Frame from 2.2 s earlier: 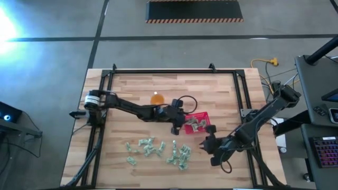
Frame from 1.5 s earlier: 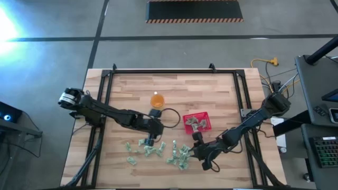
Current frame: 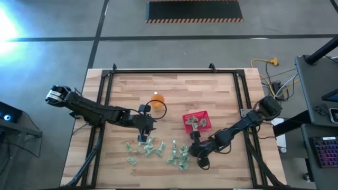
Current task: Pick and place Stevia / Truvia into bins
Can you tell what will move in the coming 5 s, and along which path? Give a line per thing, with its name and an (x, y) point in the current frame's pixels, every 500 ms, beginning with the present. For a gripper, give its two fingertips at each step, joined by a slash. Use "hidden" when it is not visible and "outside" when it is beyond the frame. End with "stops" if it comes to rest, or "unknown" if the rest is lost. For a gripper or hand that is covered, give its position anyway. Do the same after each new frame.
green sweetener packet: (186, 151) (187, 148) (193, 133) (197, 121) (196, 126) stops
green sweetener packet: (151, 140) (151, 140) (151, 140) (151, 140) (151, 140) (151, 140) (151, 140) (151, 140) (153, 139) (168, 131) (184, 123)
robot's left gripper: (156, 122)/(156, 128) (156, 122)/(156, 128) (156, 122)/(156, 127) (157, 122)/(156, 127) (154, 123)/(154, 129) (152, 133)/(152, 138) (152, 136)/(152, 141) (153, 137)/(152, 140) (154, 138)/(154, 138) (172, 130)/(172, 130) (182, 119)/(182, 119)
robot's right gripper: (190, 151)/(190, 151) (191, 148)/(191, 148) (197, 125)/(197, 125) (200, 122)/(200, 121) (199, 124)/(200, 119) (200, 127)/(201, 123) (200, 127)/(201, 124) (200, 127)/(201, 124) (200, 127)/(201, 124) (200, 127)/(200, 124) (202, 138)/(202, 136)

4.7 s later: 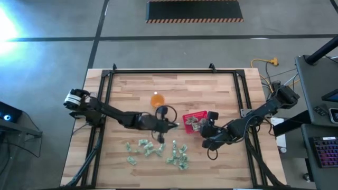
green sweetener packet: (177, 125) (189, 121) (192, 121) stops
robot's left gripper: (177, 124)/(177, 124) (187, 119)/(187, 119) (190, 119)/(190, 120) (188, 116)/(188, 122) (171, 123)/(170, 129) (161, 127)/(160, 133) (160, 124)/(159, 130) stops
robot's right gripper: (199, 127)/(200, 125) (206, 141)/(206, 139) (206, 141)/(206, 139) (196, 145)/(196, 143) (188, 156)/(187, 154) (186, 156)/(184, 151) (186, 159)/(184, 154) (186, 158)/(184, 153) (184, 159)/(182, 154) (184, 158)/(183, 154) (184, 156)/(184, 156)

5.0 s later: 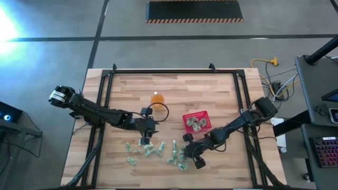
green sweetener packet: (182, 159) (188, 142) (197, 125) stops
green sweetener packet: (158, 153) (158, 153) (158, 153) (158, 153) (158, 153) (158, 153) (159, 153) (160, 152) (164, 151) (175, 133) (186, 123)
robot's left gripper: (159, 124)/(158, 130) (158, 124)/(158, 130) (158, 124)/(158, 130) (158, 125)/(157, 131) (157, 138)/(156, 144) (159, 147)/(158, 153) (159, 148)/(158, 154) (158, 151)/(158, 151) (161, 151)/(161, 151) (173, 132)/(173, 132) (182, 121)/(182, 121)
robot's right gripper: (184, 156)/(184, 156) (191, 140)/(191, 140) (202, 121)/(202, 121) (202, 123)/(203, 120) (201, 125)/(202, 121) (202, 126)/(202, 122) (201, 126)/(202, 122) (201, 126)/(202, 123) (202, 125)/(202, 123) (205, 129)/(205, 127) (207, 139)/(207, 137)

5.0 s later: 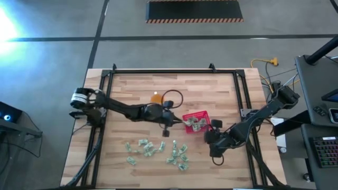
green sweetener packet: (186, 123) (193, 123) (193, 123) (193, 123) (193, 123) (193, 122) (193, 121) (192, 119) stops
green sweetener packet: (183, 149) (183, 149) (183, 149) (183, 149) (183, 149) (184, 149) (187, 142) (194, 128) (196, 120) stops
robot's left gripper: (182, 121)/(182, 121) (190, 120)/(190, 121) (182, 119)/(182, 124) (167, 126)/(166, 131) (158, 125)/(158, 130) (158, 124)/(158, 130) (158, 124)/(158, 129) (158, 124)/(158, 129) (158, 124)/(158, 129) (164, 134)/(162, 139) (175, 140)/(173, 144)
robot's right gripper: (207, 139)/(207, 137) (204, 141)/(204, 139) (193, 149)/(192, 146) (185, 150)/(184, 146) (184, 151)/(183, 146) (186, 149)/(185, 146) (185, 146)/(185, 146) (196, 122)/(196, 122) (196, 121)/(196, 120) (195, 125)/(196, 121) (198, 135)/(198, 131)

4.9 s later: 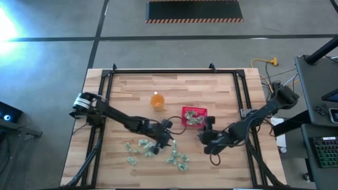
green sweetener packet: (174, 145) (174, 145) (174, 145) (175, 145) (175, 145) (176, 145) (176, 145) (177, 146) (180, 138) (187, 114) (189, 115)
robot's left gripper: (174, 140)/(171, 145) (176, 140)/(174, 145) (176, 141)/(175, 145) (176, 141)/(175, 144) (176, 141)/(175, 144) (177, 141)/(175, 145) (178, 143)/(176, 146) (178, 144)/(177, 146) (181, 137)/(181, 137) (186, 111)/(186, 111) (187, 112)/(187, 112)

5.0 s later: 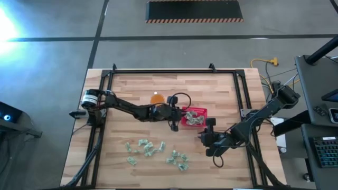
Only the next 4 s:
green sweetener packet: (184, 157) (184, 157) (184, 157) (184, 157) (184, 157) (184, 157) (186, 151) (191, 137) (195, 122)
robot's left gripper: (187, 112)/(187, 112) (185, 111)/(185, 117) (170, 126)/(169, 132) (164, 128)/(164, 135) stops
robot's right gripper: (199, 136)/(199, 134) (198, 138)/(198, 135) (190, 153)/(189, 150) (186, 156)/(185, 152) (185, 159)/(184, 153) (185, 157)/(184, 152) (184, 156)/(184, 154) (183, 154)/(183, 154) (191, 124)/(191, 124)

